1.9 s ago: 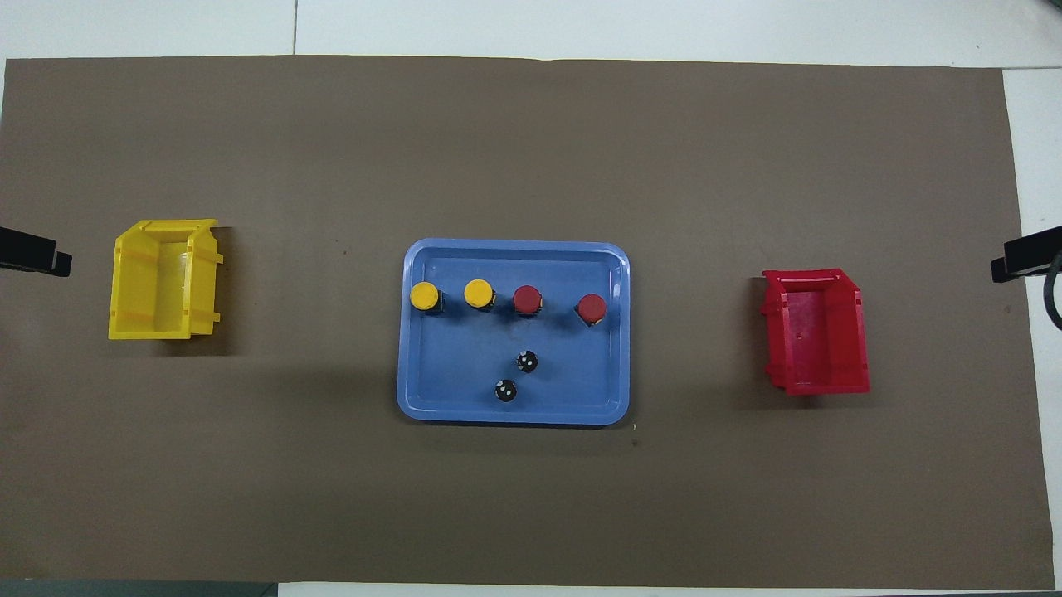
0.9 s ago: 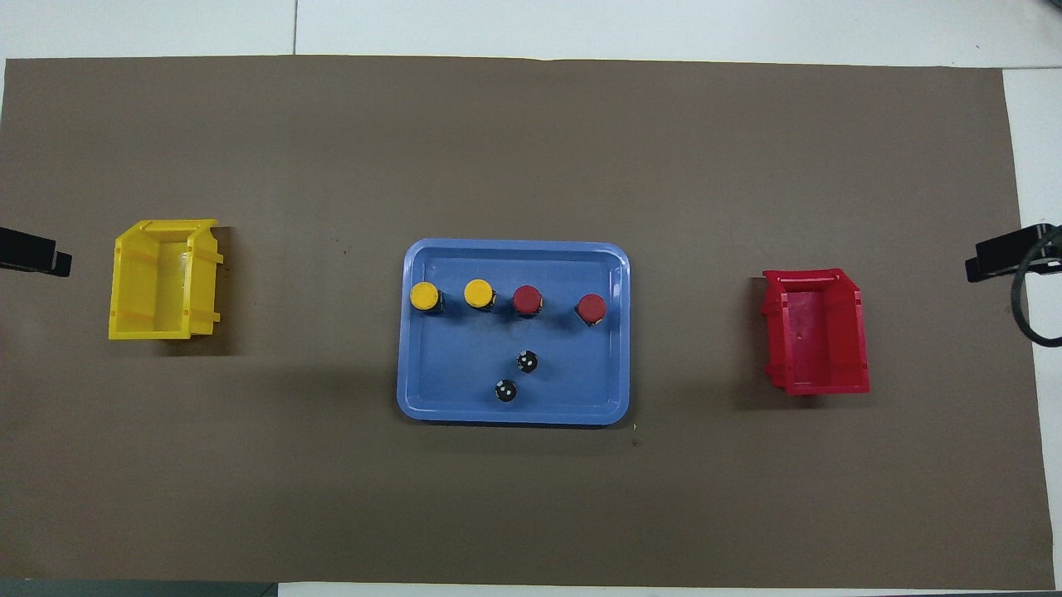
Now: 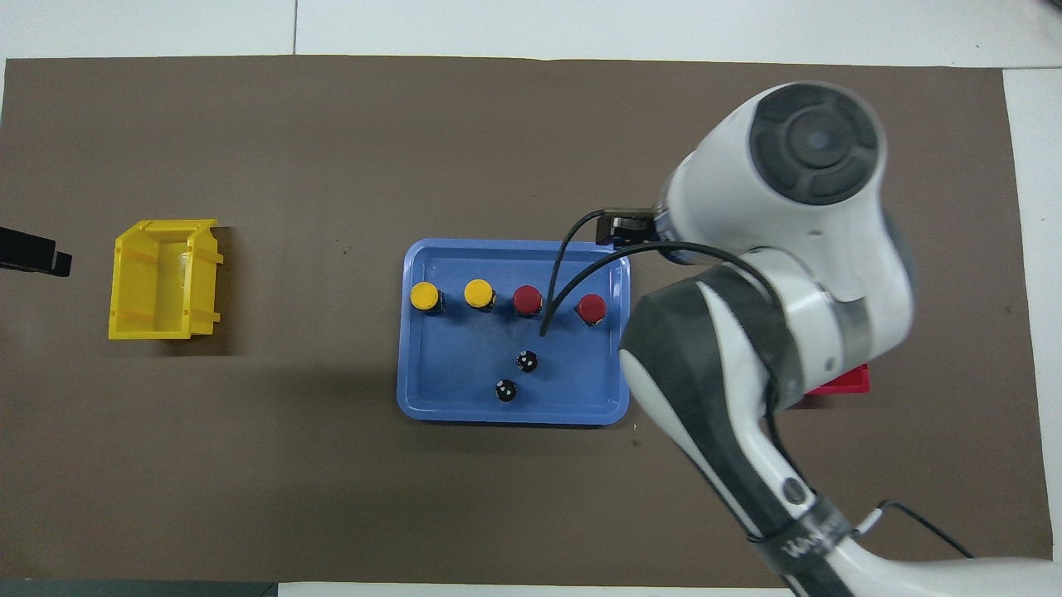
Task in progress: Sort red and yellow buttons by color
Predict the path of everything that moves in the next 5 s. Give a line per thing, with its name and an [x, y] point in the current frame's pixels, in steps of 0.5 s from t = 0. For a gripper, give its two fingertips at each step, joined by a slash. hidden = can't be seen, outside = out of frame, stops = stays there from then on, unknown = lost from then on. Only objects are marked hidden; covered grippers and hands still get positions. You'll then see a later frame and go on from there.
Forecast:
red button: [591, 308] [591, 308] hidden hidden [778, 289] [846, 328] [840, 347] [827, 353] [823, 355] hidden [823, 355]
yellow button: [425, 297] [425, 297] [425, 297] [425, 297] [425, 297] hidden hidden [197, 265] [157, 265] [156, 285] [159, 299]
robot's left gripper: [58, 264]/outside [58, 264]/outside [59, 265]/outside [221, 240]/[145, 243] [417, 265]/[364, 271] [445, 293]/[397, 298] [430, 289]/[403, 293] [205, 255]/[170, 260] [117, 261]/[86, 264] [153, 280]/[125, 282] [166, 297]/[139, 298]
robot's right gripper: [667, 257]/[597, 251] [633, 299]/[571, 297] [625, 305]/[580, 304] [617, 298]/[590, 297] [805, 273]/[773, 276] [883, 326]/[853, 330] [856, 337]/[827, 341] [841, 348]/[814, 352] [863, 333]/[820, 340] [758, 274]/[701, 276] [592, 277]/[533, 273]

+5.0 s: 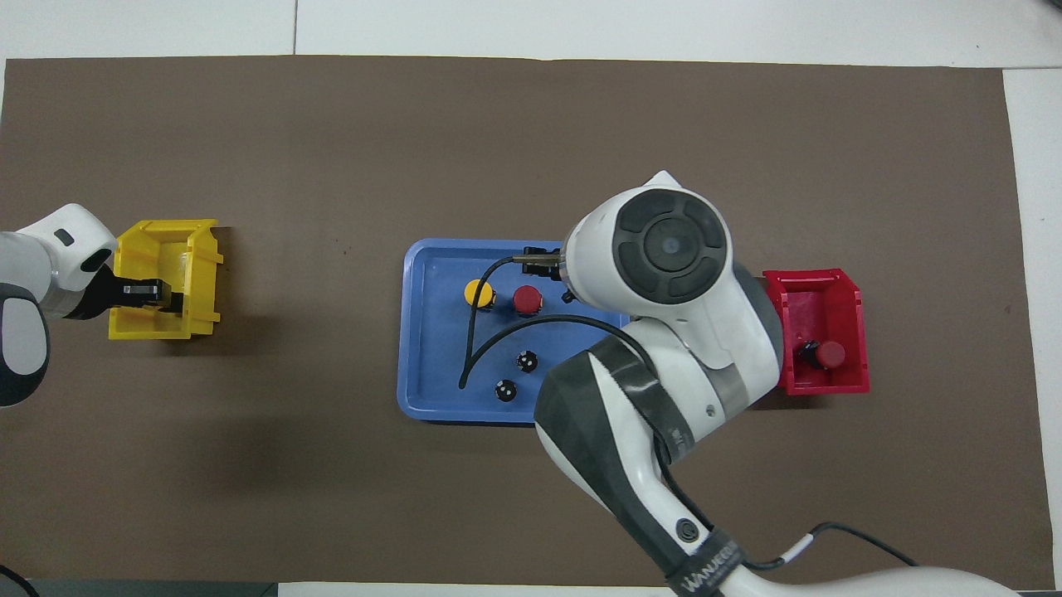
red button: [528, 300] hidden hidden hidden hidden [843, 305] [823, 308] [813, 312] stops
yellow button: [480, 294] [480, 294] [480, 294] [480, 294] [480, 294] hidden hidden [461, 287] [265, 252] [127, 230] [141, 240]
robot's left gripper: [165, 297]/[138, 298] [166, 292]/[119, 294] [58, 261]/outside [154, 239]/[76, 243] [423, 256]/[359, 264] [500, 289]/[440, 294] [485, 284]/[459, 288] [463, 277]/[436, 282] [213, 216]/[180, 220] [107, 214]/[75, 214] [144, 227]/[116, 226]
robot's right gripper: [596, 275]/[538, 271] [559, 295]/[509, 294] [551, 300]/[513, 300] [569, 276]/[541, 275] [809, 271]/[777, 274] [874, 297]/[845, 304] [839, 296]/[812, 304] [829, 307]/[801, 315] [858, 295]/[810, 307] [999, 292]/[913, 309] outside/[992, 296]

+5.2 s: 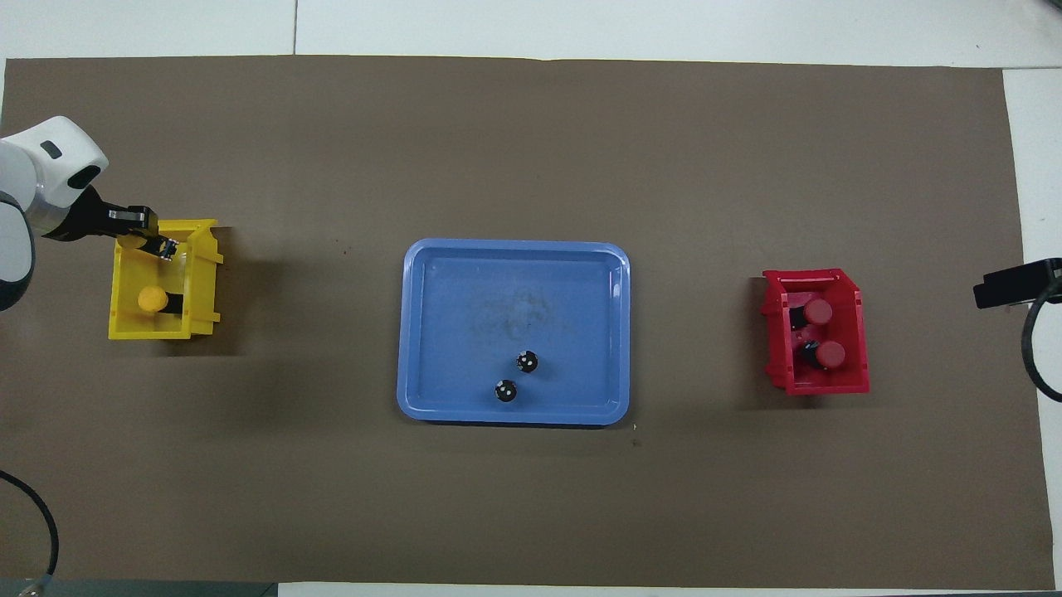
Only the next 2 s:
robot's left gripper: [152, 231]/[123, 230] [170, 246]/[143, 246] [170, 238]/[126, 236] [169, 208]/[91, 206] [61, 250]/outside

